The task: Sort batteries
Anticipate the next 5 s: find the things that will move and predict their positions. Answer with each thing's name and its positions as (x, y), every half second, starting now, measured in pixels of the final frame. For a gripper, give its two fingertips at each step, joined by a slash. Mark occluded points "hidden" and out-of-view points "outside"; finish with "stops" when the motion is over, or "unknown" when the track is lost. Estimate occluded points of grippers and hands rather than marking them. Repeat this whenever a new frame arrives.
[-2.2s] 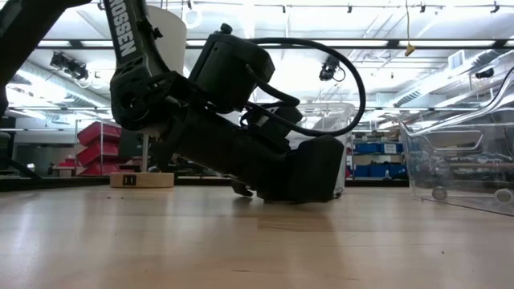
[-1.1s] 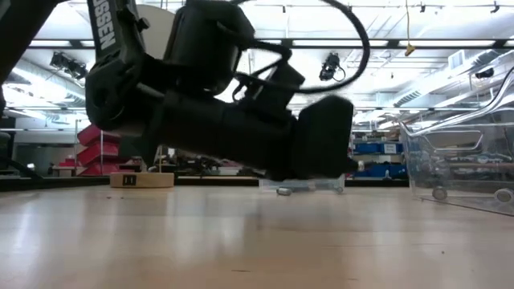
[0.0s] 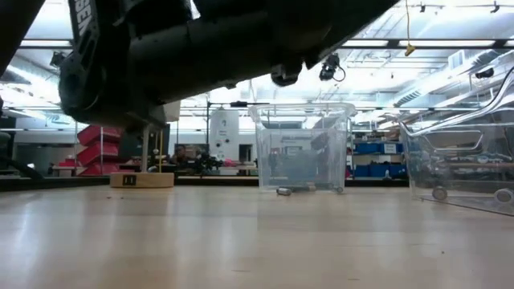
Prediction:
robot's left gripper: (384, 3)/outside outside outside outside outside (398, 48)/(417, 36) (397, 59)/(416, 48) (373, 63)/(392, 56) (313, 75)/(331, 78) (277, 92)/(292, 100) (299, 63)/(316, 67)

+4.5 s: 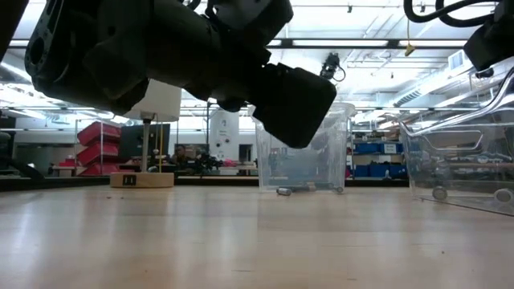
robot's left gripper: (277, 92)/(292, 100) (299, 63)/(316, 67) (333, 27)/(352, 20) (285, 22)/(300, 16) (238, 80)/(247, 73) (279, 124)/(291, 122) (280, 161)/(292, 160) (276, 182)/(295, 179) (270, 196)/(290, 195) (281, 180)/(301, 177) (280, 194)/(299, 191)
robot's right gripper: outside outside outside outside (507, 46)/(492, 52) (502, 45)/(488, 52) (507, 45)/(492, 52) (507, 47)/(492, 53) (507, 48)/(492, 54) (505, 53)/(490, 58) (505, 54)/(490, 58)

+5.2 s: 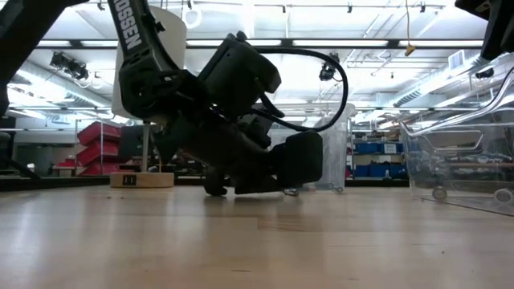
silver and black battery: (291, 192) hidden hidden hidden (132, 188) (138, 189) (144, 190) (147, 191) (151, 191) (156, 192) (160, 192)
robot's left gripper: (277, 196)/(296, 194) (270, 203)/(282, 204) (271, 208)/(272, 208) (271, 200)/(271, 200) (284, 136)/(284, 136) (186, 95)/(186, 95) (134, 167)/(135, 173) (142, 188)/(143, 195) (137, 198)/(137, 200) (152, 188)/(152, 188) (169, 168)/(168, 169)
robot's right gripper: (504, 54)/(490, 58) (503, 53)/(488, 58) (503, 53)/(488, 58) (503, 53)/(489, 58) (503, 53)/(489, 58) (502, 51)/(487, 56) (495, 49)/(482, 54) (495, 47)/(481, 52) (495, 47)/(481, 52) (505, 40)/(489, 46) (504, 27)/(488, 35)

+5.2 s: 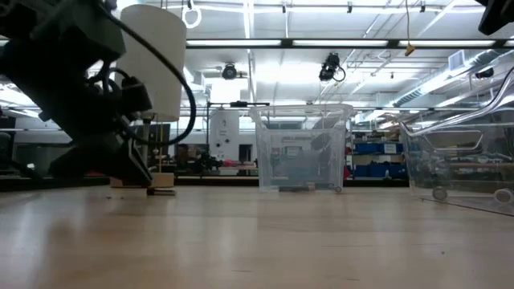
silver and black battery: (161, 192) (162, 192) (162, 192) (166, 192) (172, 192) (175, 193) (175, 193) (175, 193) (177, 193) (182, 189) (191, 175)
robot's left gripper: (151, 181)/(149, 185) (154, 186)/(151, 195) (151, 197)/(148, 205) (152, 200)/(152, 201) (170, 185)/(170, 185) (170, 185)/(169, 187) (167, 196)/(166, 201) (165, 202)/(164, 206) (166, 202)/(166, 202) (176, 191)/(176, 192) (185, 179)/(185, 179)
robot's right gripper: (504, 24)/(488, 32) (495, 23)/(480, 31) (493, 23)/(478, 30) (493, 22)/(478, 30) (492, 21)/(478, 29) (489, 21)/(475, 29) (485, 19)/(471, 27) (485, 17)/(471, 25) stops

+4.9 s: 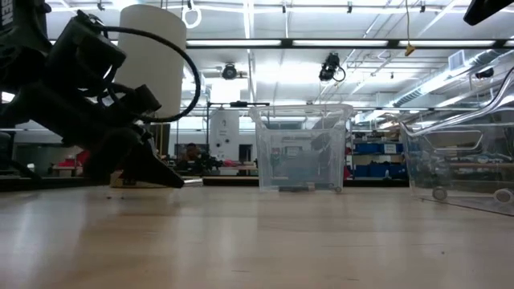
silver and black battery: (187, 183) (204, 143) (248, 50) (305, 22) (336, 5) (336, 3) (336, 2) (335, 2) (335, 3) (335, 4) (334, 9)
robot's left gripper: (181, 184)/(181, 185) (197, 146)/(197, 146) (239, 57)/(239, 56) (295, 30)/(295, 29) (324, 10)/(325, 10) (325, 4)/(325, 4) (325, 6)/(326, 5) (325, 8)/(325, 7) (324, 12)/(325, 12) stops
robot's right gripper: (485, 15)/(471, 23) (460, 0)/(448, 8) outside/(393, 1) outside/(354, 4) outside/(347, 6) outside/(345, 7) outside/(342, 7) (340, 8)/(335, 16) (339, 8)/(335, 14) stops

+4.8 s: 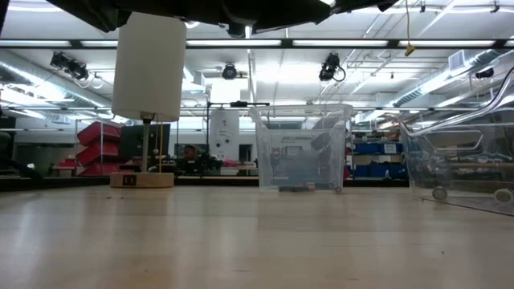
silver and black battery: (335, 5) (332, 15) (338, 26) (383, 38) hidden hidden hidden hidden hidden hidden hidden
robot's left gripper: (324, 13)/(325, 12) (321, 14)/(328, 10) (315, 47)/(322, 44) (305, 55)/(312, 54) stops
robot's right gripper: (337, 10)/(336, 12) (337, 10)/(336, 12) (346, 23)/(345, 24) (390, 26)/(388, 28) (509, 32)/(504, 35) outside outside outside outside outside outside

